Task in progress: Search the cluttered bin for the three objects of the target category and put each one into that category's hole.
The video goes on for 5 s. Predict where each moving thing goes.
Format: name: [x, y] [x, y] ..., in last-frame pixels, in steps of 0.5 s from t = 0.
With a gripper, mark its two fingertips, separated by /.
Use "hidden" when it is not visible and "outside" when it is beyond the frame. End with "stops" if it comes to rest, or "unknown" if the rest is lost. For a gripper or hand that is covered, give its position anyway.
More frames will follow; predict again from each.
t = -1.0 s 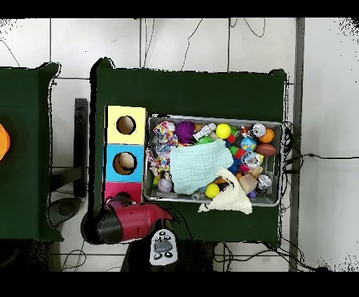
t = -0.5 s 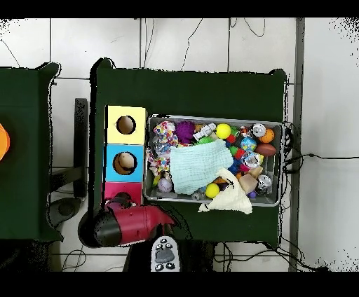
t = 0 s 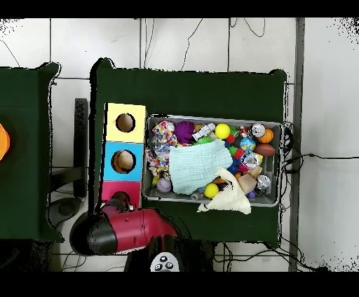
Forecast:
gripper: [118, 199]/[128, 200] [130, 207]/[141, 209] [149, 219]/[161, 221] [167, 224]/[179, 225] [184, 231]/[195, 232] [192, 236]/[203, 237] [195, 231]/[205, 231] [195, 220]/[205, 220] [195, 224]/[206, 224] [198, 211]/[209, 211] [201, 198]/[212, 199]

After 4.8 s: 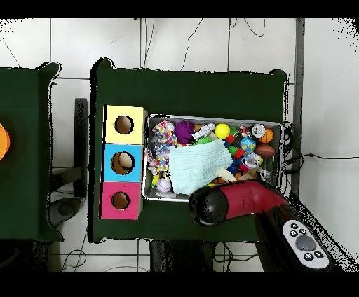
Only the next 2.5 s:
gripper: [200, 202]/[210, 202] [204, 196]/[215, 196] [207, 182]/[218, 182] [201, 170]/[212, 170] [193, 166]/[203, 165] [194, 162]/[204, 162]

